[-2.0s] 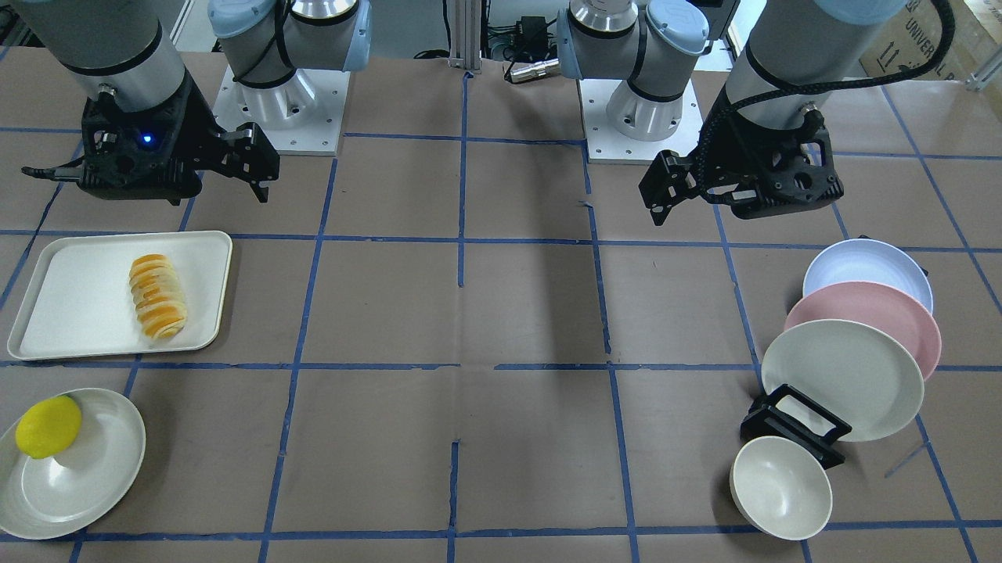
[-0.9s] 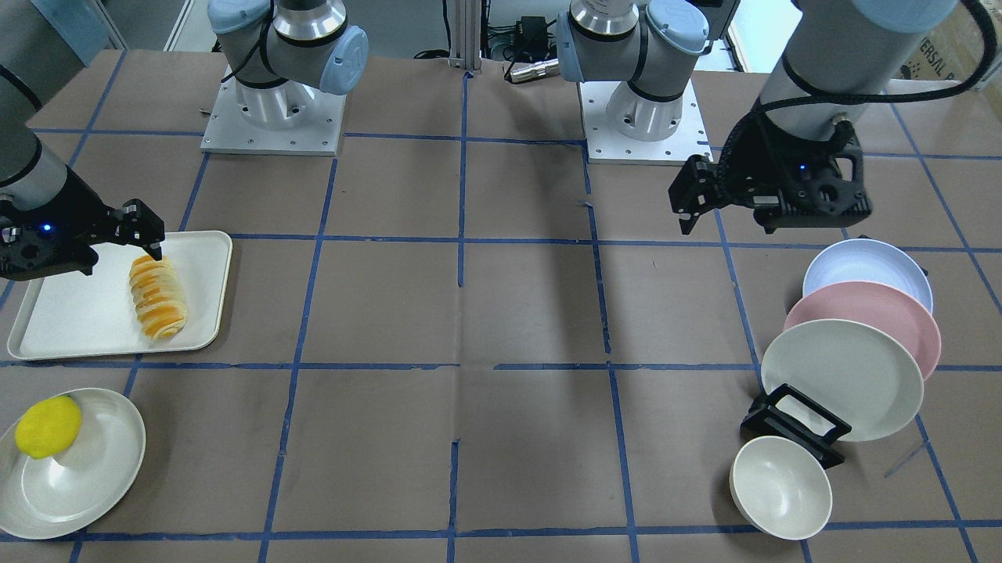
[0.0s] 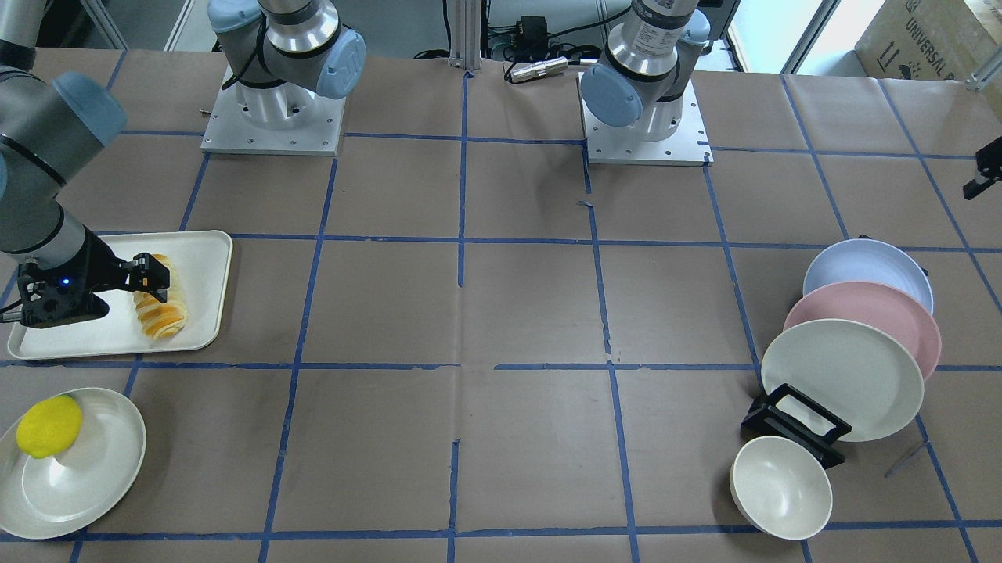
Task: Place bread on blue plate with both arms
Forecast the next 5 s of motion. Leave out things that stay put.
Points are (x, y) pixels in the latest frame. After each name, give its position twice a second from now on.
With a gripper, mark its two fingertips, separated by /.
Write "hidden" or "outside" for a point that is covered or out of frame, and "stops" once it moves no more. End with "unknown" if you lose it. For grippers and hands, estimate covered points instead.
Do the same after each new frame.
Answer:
striped bread roll: (157, 296) (157, 296) (157, 296) (158, 296) (152, 293) (130, 285) (108, 278) (151, 242) (198, 213) (217, 205) (218, 205)
blue plate: (867, 288) (867, 288) (867, 288) (867, 288) (871, 280) (884, 254) (897, 228) (887, 163) (804, 161) (690, 211) (600, 252)
robot's left gripper: outside/(964, 199) outside/(985, 262) (979, 325)/(940, 298) (940, 333)/(906, 306) (916, 329)/(897, 313) (922, 319)/(917, 315) (955, 270)/(953, 268) (970, 172)/(966, 170) (879, 173)/(876, 171) (752, 224)/(748, 223) (652, 259)/(649, 258)
robot's right gripper: (164, 297)/(107, 307) (172, 302)/(118, 313) (185, 294)/(133, 307) (177, 299)/(143, 308) (162, 303)/(157, 305) (126, 309)/(121, 311) (103, 293)/(96, 294) (138, 245)/(131, 245) (213, 215)/(206, 215) (220, 211)/(213, 211) (222, 211)/(216, 211)

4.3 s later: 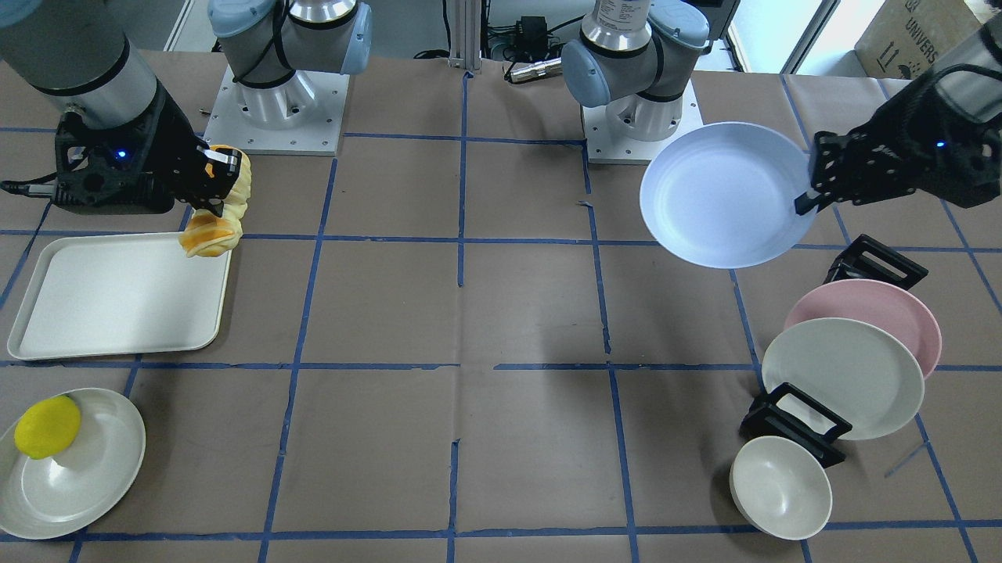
striped bread roll: (216, 205) (217, 205) (218, 205) (228, 209) (285, 241) (343, 272) (397, 298) (443, 314) (464, 330) (465, 346) (465, 349)
blue plate: (728, 194) (639, 234) (549, 275) (472, 311) (470, 322) (467, 333) (465, 341) stops
robot's left gripper: (805, 210)/(801, 208) (695, 238)/(691, 237) (601, 298)/(597, 297) (530, 314)/(527, 314) (533, 325)/(503, 323) (620, 324)/(561, 312) (719, 259)/(647, 246) (739, 227)/(663, 213) (749, 225)/(673, 213) (750, 218)/(674, 207) (735, 208)/(661, 204)
robot's right gripper: (219, 212)/(213, 212) (221, 211)/(214, 211) (224, 211)/(217, 211) (224, 213)/(217, 213) (237, 242)/(231, 242) (326, 276)/(320, 276) (405, 294)/(400, 294) (451, 308)/(446, 308) (474, 326)/(469, 327) (483, 333)/(465, 336) (498, 328)/(440, 336)

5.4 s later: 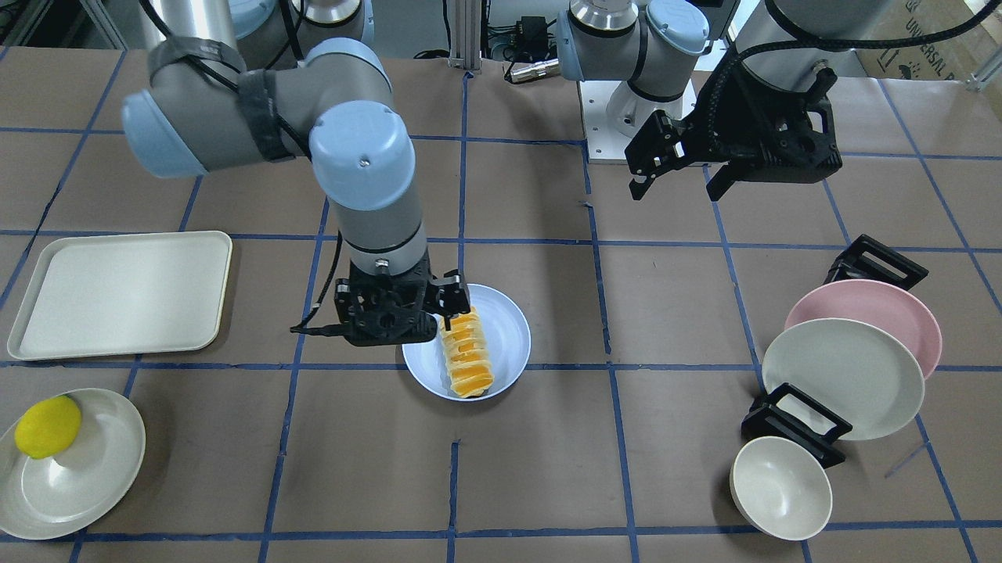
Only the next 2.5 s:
robot's right gripper: (449, 324)/(382, 329) (360, 306)/(283, 308) (256, 234)/(172, 227) (275, 214)/(193, 211) (286, 212)/(205, 210) (286, 212)/(205, 209)

